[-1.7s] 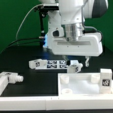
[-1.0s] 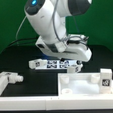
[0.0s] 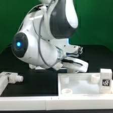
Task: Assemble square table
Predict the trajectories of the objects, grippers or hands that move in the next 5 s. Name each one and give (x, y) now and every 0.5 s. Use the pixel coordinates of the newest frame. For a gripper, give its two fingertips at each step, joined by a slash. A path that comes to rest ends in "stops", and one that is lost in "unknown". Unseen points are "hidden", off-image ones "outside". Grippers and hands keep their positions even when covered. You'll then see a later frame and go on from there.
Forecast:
white table leg: (75, 68) (75, 67) (75, 65) (74, 57) (74, 55) (76, 55) (79, 59) (74, 65) (67, 70) (66, 75) (62, 78)
white table leg: (106, 82) (106, 82) (106, 82) (106, 82) (106, 82) (106, 82) (106, 82) (106, 82) (106, 82) (104, 82) (103, 82)
white square tabletop: (85, 86) (85, 86) (85, 86) (85, 86) (85, 86) (85, 86) (85, 86) (85, 86) (85, 86) (84, 86) (82, 86)
gripper: (66, 66)/(78, 68) (69, 67)/(79, 69) (71, 62)/(77, 62) (72, 59)/(79, 59) (70, 53)/(78, 52) (72, 55)/(81, 53) (75, 58)/(84, 56) (63, 66)/(73, 66) (62, 68)/(72, 67) (65, 72)/(75, 72) (58, 75)/(68, 75)

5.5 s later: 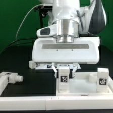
white table leg: (64, 80) (64, 80) (64, 80) (64, 80) (66, 80) (68, 80) (68, 80) (67, 81) (67, 81) (67, 81) (68, 81)
white table leg: (103, 81) (103, 81) (103, 81) (103, 81) (104, 80) (104, 80) (105, 80) (105, 80) (105, 80) (105, 81) (106, 81)
gripper: (60, 78)/(69, 78) (57, 76)/(75, 76) (56, 75)/(79, 73) (55, 75)/(74, 74) (61, 75)/(70, 76) (67, 75)/(70, 78) (67, 75)/(69, 78) (63, 75)/(79, 78) (58, 76)/(79, 76) (63, 76)/(71, 77) (68, 76)/(70, 79)

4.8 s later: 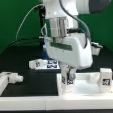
gripper: (66, 75)/(71, 78) (68, 76)/(70, 79) (61, 76)/(77, 78) (57, 77)/(79, 76) (62, 76)/(71, 77) (64, 75)/(68, 78) (67, 75)/(66, 78) (64, 73)/(76, 77) (56, 76)/(78, 76) (60, 78)/(72, 79) (61, 77)/(66, 79)

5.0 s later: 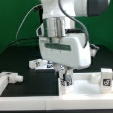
white table leg: (66, 82) (68, 82) (67, 82) (67, 82) (68, 82) (68, 82) (69, 82) (67, 82) stops
gripper: (61, 77)/(66, 79) (65, 76)/(65, 79) (63, 74)/(71, 80) (59, 76)/(76, 78) (62, 77)/(80, 77) (63, 76)/(71, 78) (69, 75)/(71, 79) (70, 76)/(68, 80) (72, 71)/(69, 78) (79, 58)/(78, 63) (79, 57)/(80, 63)

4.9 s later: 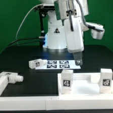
white table leg: (67, 82) (67, 82) (67, 82) (67, 82) (67, 82) (63, 82) (69, 81) (83, 77) (95, 67) (93, 64) (88, 62)
white table leg: (106, 82) (106, 82) (106, 82) (106, 82) (106, 82) (97, 78) (94, 73) (91, 67) (81, 60) (70, 59) hidden
white square tabletop: (85, 86) (85, 86) (85, 86) (85, 86) (85, 86) (75, 84) (71, 81) (72, 80) (74, 77) (70, 76) (67, 76)
gripper: (79, 58)/(79, 63) (78, 60)/(79, 66) (79, 63)/(81, 69) (82, 73)/(84, 80) (82, 76)/(83, 78) (72, 72)/(73, 73) (59, 72)/(60, 73) (51, 74)/(52, 74) (48, 75)/(50, 75) (50, 77)/(52, 77) (60, 83)/(60, 82)

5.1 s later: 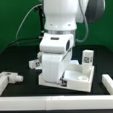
white table leg: (88, 62) (84, 62) (85, 63) (95, 65) hidden (96, 70) stops
white table leg: hidden (53, 62) (52, 63) (63, 67) (65, 69) (65, 71) stops
white square tabletop: (67, 77) (71, 78) (70, 79) (83, 82) (86, 85) (85, 86) stops
gripper: (59, 83)/(59, 82) (65, 85)/(65, 84) (66, 87)/(66, 87) (79, 91)/(79, 90) (84, 95)/(84, 94) (84, 97)/(82, 91) (84, 83)/(82, 76) (75, 84)/(76, 76) (60, 76)/(69, 70) (38, 64)/(56, 60) (31, 60)/(52, 58)

